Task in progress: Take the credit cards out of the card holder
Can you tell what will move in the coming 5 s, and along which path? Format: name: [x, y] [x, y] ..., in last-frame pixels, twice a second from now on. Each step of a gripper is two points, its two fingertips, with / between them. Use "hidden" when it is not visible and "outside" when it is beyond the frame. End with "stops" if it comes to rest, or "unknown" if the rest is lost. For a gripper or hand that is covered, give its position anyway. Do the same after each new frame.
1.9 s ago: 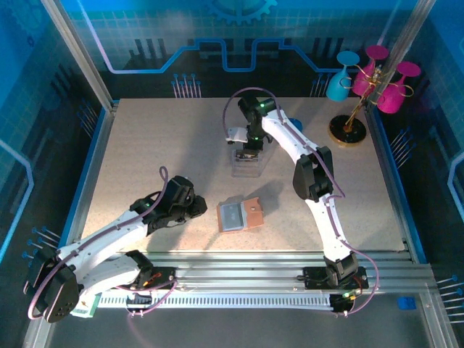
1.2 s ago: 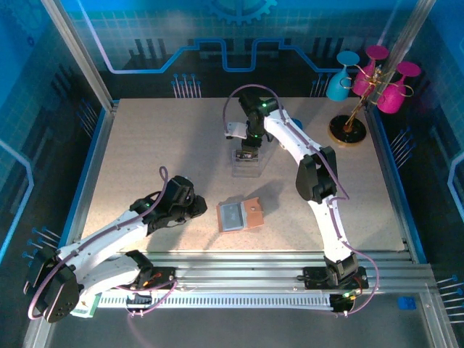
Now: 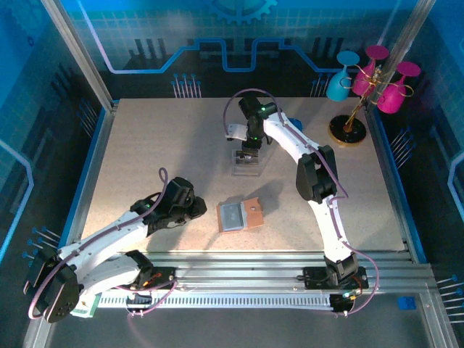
robot's left gripper: [198, 209]/[203, 207] [201, 209]/[207, 206] [212, 210]/[218, 207] [214, 215]/[221, 212] [220, 214]/[226, 211] [223, 210]/[228, 208] [226, 208]/[227, 208] [226, 212]/[226, 212] [224, 214]/[224, 214] [223, 214]/[224, 213] [225, 210]/[229, 208]
robot's right gripper: [247, 150]/[248, 142] [246, 147]/[248, 138] [246, 167]/[252, 160] [249, 188]/[255, 186] [251, 202]/[257, 202] [241, 213]/[248, 212] [231, 214]/[235, 214] [232, 217]/[236, 217] [233, 216]/[238, 216] [235, 215]/[239, 216] [236, 214]/[240, 215]

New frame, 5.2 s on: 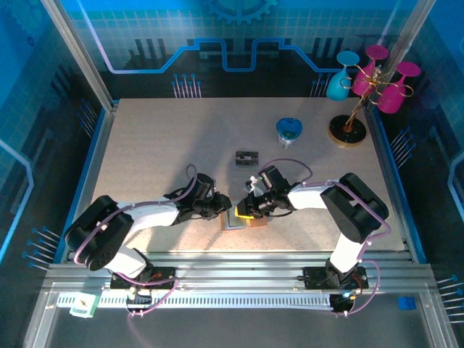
robot's left gripper: [227, 208]/[231, 206] [229, 208]/[234, 206] [232, 207]/[235, 205] [233, 208]/[237, 206] [240, 203]/[245, 200] [251, 203]/[255, 200] stops
robot's right gripper: [237, 214]/[240, 215] [237, 214]/[240, 215] [237, 212]/[241, 213] [247, 199]/[251, 200] [276, 189]/[281, 191] [278, 199]/[283, 201] [261, 210]/[270, 211] [258, 217]/[272, 215] [261, 208]/[273, 207] [267, 207]/[272, 207] [268, 212]/[268, 212]

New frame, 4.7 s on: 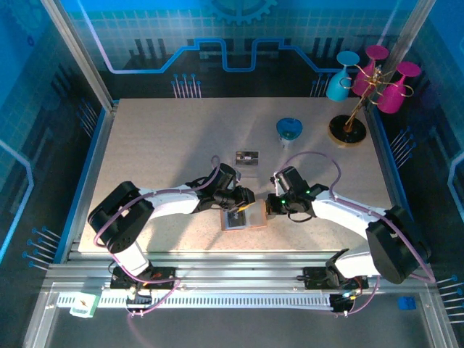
robot's left gripper: [249, 205]/[255, 202] [253, 206]/[259, 203] [257, 212]/[262, 210] [257, 213]/[262, 211] [256, 212]/[261, 210] [239, 204]/[243, 202] [228, 214]/[232, 212] [229, 213]/[233, 211] stops
robot's right gripper: [268, 207]/[268, 207] [270, 212]/[270, 212] [276, 213]/[279, 214] [279, 217]/[285, 219] [275, 206]/[280, 208] [253, 203]/[258, 203] [240, 207]/[244, 207] [248, 215]/[251, 216] [246, 211]/[249, 212] [240, 215]/[244, 217] [244, 215]/[248, 216]

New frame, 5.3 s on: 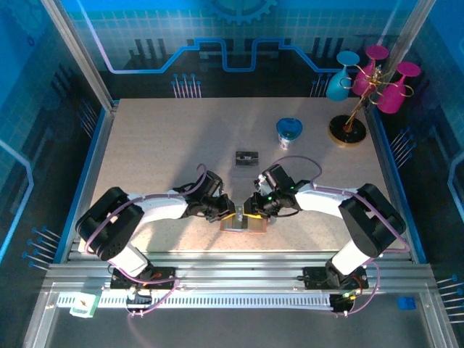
black credit card: [239, 217] [240, 217] [241, 217] [242, 217] [243, 217] [246, 217] [250, 216] [252, 210] [254, 194] [260, 183] [259, 170]
robot's left gripper: [232, 214]/[234, 213] [233, 213]/[233, 213] [231, 215]/[231, 215] [232, 215]/[232, 215] [232, 215]/[232, 215] [232, 215]/[232, 215] [232, 215]/[232, 215] [228, 216]/[229, 216] [225, 212]/[228, 211] [216, 211]/[220, 210] [211, 214]/[215, 212]
robot's right gripper: [244, 213]/[249, 214] [246, 215]/[250, 217] [245, 216]/[249, 218] [246, 215]/[248, 216] [249, 217]/[250, 217] [252, 216]/[252, 216] [256, 215]/[256, 215] [256, 207]/[256, 207] [257, 192]/[257, 192] [262, 180]/[262, 180] [261, 167]/[261, 167]

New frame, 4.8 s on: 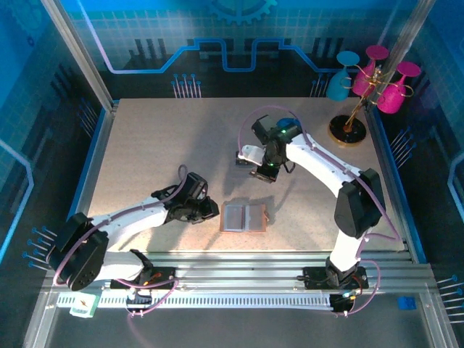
black credit card: [262, 177] [254, 160] [250, 155] [247, 153] [247, 155] stops
robot's left gripper: [213, 215]/[217, 213] [210, 214]/[215, 212] [208, 213]/[213, 210] [207, 212]/[213, 210] [207, 212]/[212, 209] [207, 212]/[212, 209] [209, 211]/[214, 208] [211, 208]/[217, 206] stops
robot's right gripper: [264, 174]/[264, 174] [256, 158]/[256, 158] [250, 153]/[250, 153] [247, 148]/[247, 148] [248, 151]/[248, 151] [247, 149]/[247, 145] [247, 155]/[248, 150] [250, 176]/[252, 172] [245, 197]/[248, 196] [236, 208]/[239, 208] [233, 216]/[238, 217]

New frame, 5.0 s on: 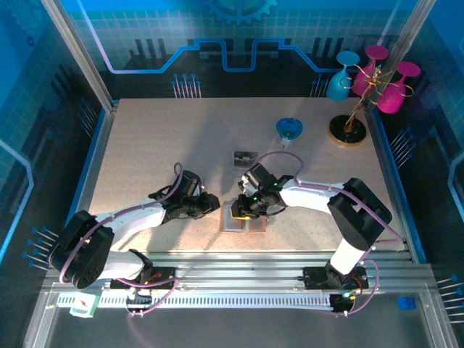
robot's left gripper: [214, 208]/[219, 206] [214, 209]/[219, 206] [215, 209]/[219, 206] [215, 209]/[219, 206] [215, 209]/[219, 206] [215, 209]/[220, 206] [229, 211]/[235, 209] stops
robot's right gripper: [233, 216]/[238, 217] [235, 218]/[240, 219] [237, 220]/[243, 220] [236, 219]/[242, 219] [236, 221]/[241, 222] [239, 220]/[243, 222] [238, 219]/[241, 220] [238, 218]/[241, 220] [238, 218]/[241, 220] [238, 216]/[241, 218] [239, 204]/[244, 206]

